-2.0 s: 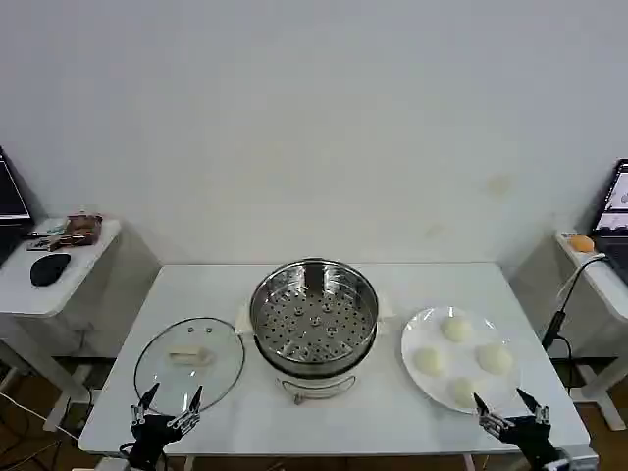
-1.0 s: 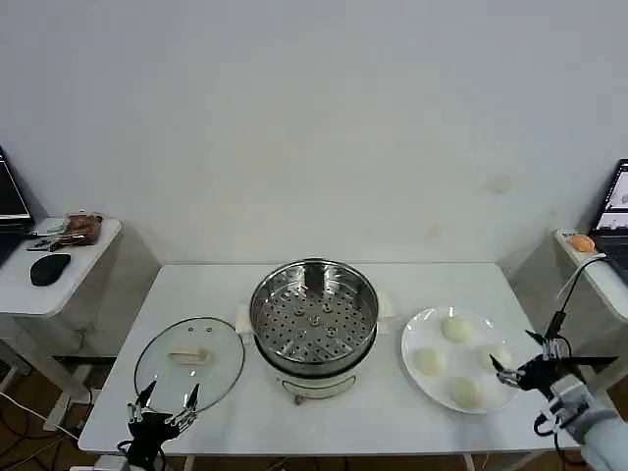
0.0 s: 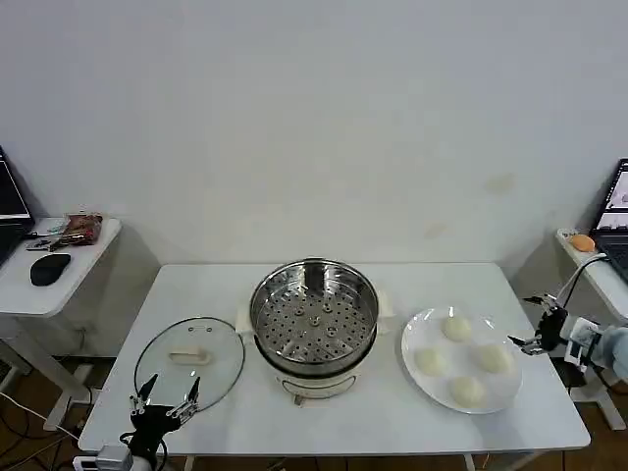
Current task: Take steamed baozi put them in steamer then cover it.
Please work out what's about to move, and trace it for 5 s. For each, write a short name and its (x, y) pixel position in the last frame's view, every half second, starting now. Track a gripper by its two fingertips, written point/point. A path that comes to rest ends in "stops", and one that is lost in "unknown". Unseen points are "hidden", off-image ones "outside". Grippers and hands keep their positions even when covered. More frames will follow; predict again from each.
white steamed baozi: (455, 329) (455, 329) (455, 329) (455, 329) (455, 329) (455, 329) (455, 329) (454, 327) (454, 318) (446, 287) (412, 251)
robot's right gripper: (498, 334)/(509, 303) (476, 340)/(480, 308) (471, 342)/(469, 311) (466, 334)/(460, 305) (463, 337)/(454, 310) (460, 344)/(452, 317) (459, 341)/(453, 320) (458, 340)/(452, 320) (459, 322)/(453, 302) (437, 288)/(430, 267) (403, 254)/(394, 232)

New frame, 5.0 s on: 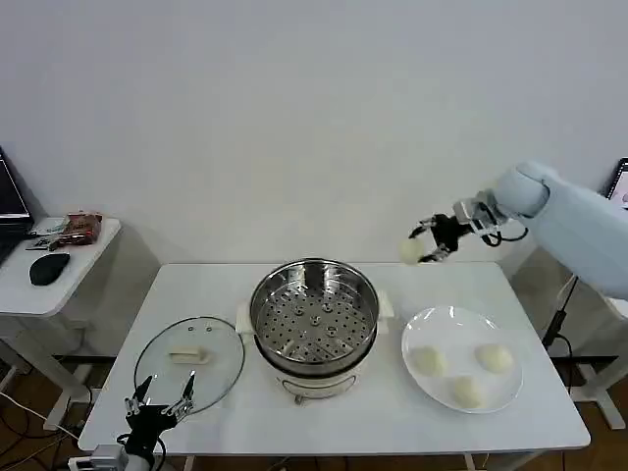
white steamed baozi: (412, 251) (369, 236) (333, 245) (315, 261) (313, 275) (315, 288) (315, 298) stops
robot's right gripper: (403, 254)/(394, 232) (363, 247)/(349, 226) (333, 261)/(313, 244) (323, 275)/(301, 263) (323, 291)/(300, 283) (326, 303)/(303, 297) (331, 304)/(302, 297) (327, 283)/(298, 269) (337, 264)/(315, 239) (371, 265)/(354, 234) (421, 294)/(405, 263)

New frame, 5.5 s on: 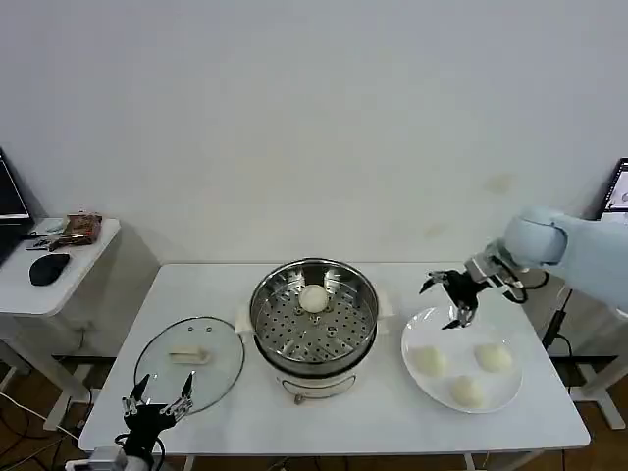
white steamed baozi: (430, 360) (430, 360) (430, 360) (430, 360) (430, 360) (430, 360) (428, 359) (428, 351) (433, 332) (415, 291) (367, 272)
robot's right gripper: (440, 337)/(421, 307) (446, 357)/(428, 329) (442, 372)/(424, 344) (438, 375)/(421, 347) (437, 377)/(421, 349) (433, 377)/(418, 349) (432, 375)/(420, 353) (437, 371)/(425, 349) (434, 339)/(420, 316) (409, 300)/(396, 275) (355, 286)/(345, 260)

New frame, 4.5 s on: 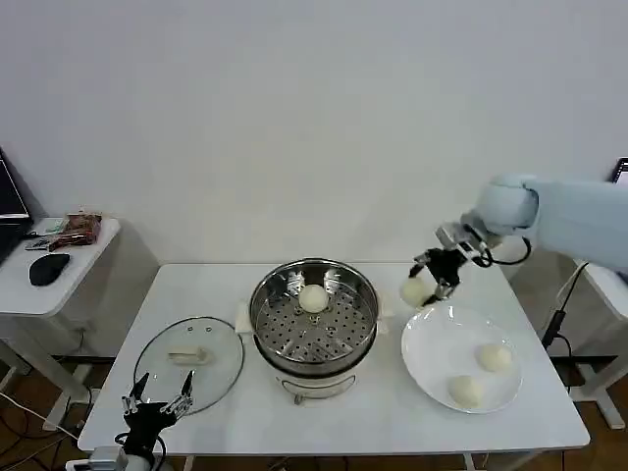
white steamed baozi: (415, 291) (367, 272) (313, 275) (285, 293) (279, 310) (281, 315) stops
robot's right gripper: (409, 300)/(396, 275) (355, 286)/(345, 260) (303, 296)/(296, 270) (283, 316)/(276, 291) (279, 329)/(273, 304) (280, 334)/(274, 309) (281, 333)/(275, 303) (307, 318)/(299, 287) (368, 312)/(355, 279) (432, 334)/(414, 301) (468, 365)/(447, 333)

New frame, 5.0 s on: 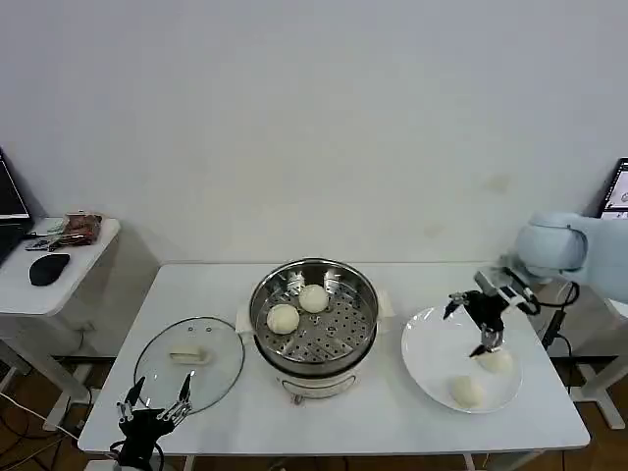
white steamed baozi: (467, 392) (467, 392) (467, 392) (467, 391) (466, 391) (464, 390) (462, 389) (456, 343) (421, 294) (376, 294) (331, 293)
robot's right gripper: (468, 365)/(447, 333) (481, 388)/(459, 356) (483, 403)/(461, 372) (478, 407)/(458, 376) (473, 407)/(458, 381) (468, 404)/(458, 385) (469, 400)/(457, 379) (460, 351)/(447, 331) (421, 303)/(406, 285) (376, 284)/(358, 268) (334, 295)/(312, 283)

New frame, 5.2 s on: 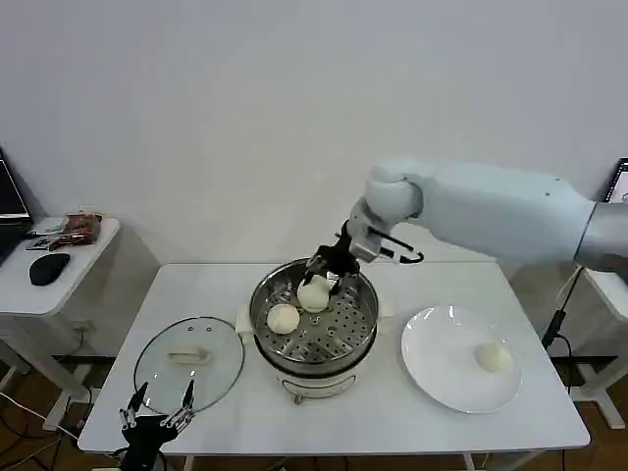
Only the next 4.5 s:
white steamed baozi: (313, 292) (311, 317) (315, 332) (319, 341) stops
robot's right gripper: (323, 307)/(301, 297) (323, 330)/(299, 324) (329, 339)/(306, 337) (332, 349)/(309, 348) (338, 348)/(305, 347) (344, 320)/(311, 314) (391, 300)/(361, 281) (466, 325)/(442, 297) (506, 357)/(484, 327) (519, 375)/(498, 345)

